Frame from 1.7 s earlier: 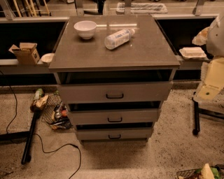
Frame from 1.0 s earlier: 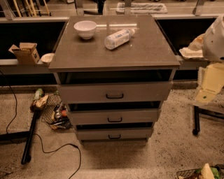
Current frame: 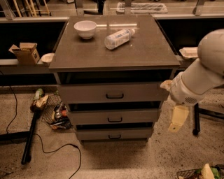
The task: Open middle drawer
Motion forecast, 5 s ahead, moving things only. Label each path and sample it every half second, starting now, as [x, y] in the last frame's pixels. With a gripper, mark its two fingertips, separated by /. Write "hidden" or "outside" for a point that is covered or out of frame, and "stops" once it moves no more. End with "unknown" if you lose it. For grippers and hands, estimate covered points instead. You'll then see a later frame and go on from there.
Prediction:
robot gripper: [161, 86]/[170, 131] [154, 92]/[162, 136] [147, 100]/[159, 141] [145, 115]/[159, 153] [143, 119]/[158, 155] [141, 118]/[156, 152] [139, 117]/[153, 150] [138, 110]/[151, 140] [139, 107]/[149, 136] [141, 104]/[146, 132] [142, 104]/[144, 130]

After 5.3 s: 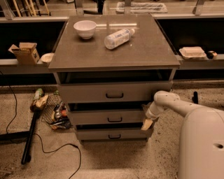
gray drawer with black handle: [114, 108] [114, 110] [114, 116] [114, 116] [115, 117] [115, 118] [115, 119] [115, 122] [115, 127] stops
robot gripper: [142, 105]/[142, 129] [142, 110]/[141, 128] [141, 118]/[142, 128] [142, 110]/[144, 134] [142, 111]/[144, 139] [142, 117]/[144, 142] [141, 122]/[145, 145] [141, 128]/[144, 143] [143, 135]/[145, 145] [143, 135]/[145, 145] [144, 136]/[145, 146]

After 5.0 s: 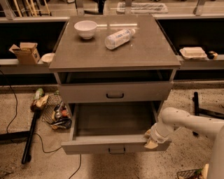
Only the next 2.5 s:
robot gripper: [144, 136]/[145, 146] [144, 136]/[145, 147] [144, 138]/[145, 149] [146, 130]/[149, 156] [148, 120]/[153, 154] [149, 112]/[154, 151]

